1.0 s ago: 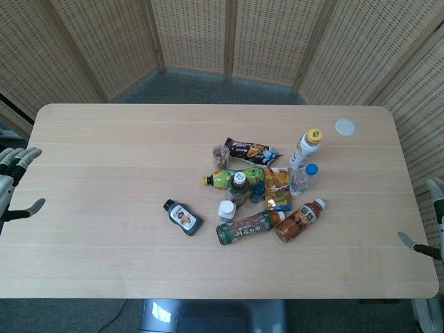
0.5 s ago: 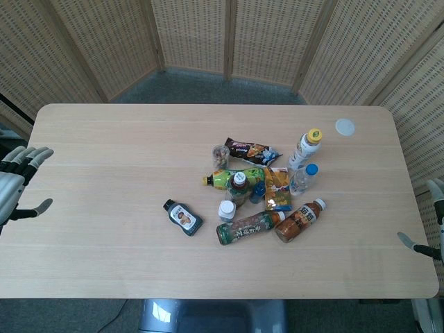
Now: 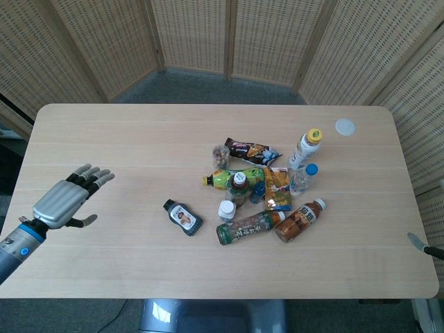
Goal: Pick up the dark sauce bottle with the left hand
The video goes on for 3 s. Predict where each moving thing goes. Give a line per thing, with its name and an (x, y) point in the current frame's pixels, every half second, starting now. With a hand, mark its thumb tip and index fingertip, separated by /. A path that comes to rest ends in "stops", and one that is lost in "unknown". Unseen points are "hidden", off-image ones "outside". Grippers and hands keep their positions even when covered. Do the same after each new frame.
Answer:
dark sauce bottle: (183, 217) (183, 217) (183, 217) (184, 217) (183, 214) (166, 185) (144, 137)
left robot hand: (96, 216)/(114, 176) (132, 226)/(155, 193) (157, 228)/(179, 199) (172, 226)/(190, 204) (176, 221)/(190, 204) (162, 193)/(173, 171) (142, 151)/(148, 120)
right robot hand: (409, 234)/(441, 182) (421, 238)/(443, 189) (433, 242)/(443, 195) outside outside (427, 241)/(443, 192) (417, 239)/(443, 189)

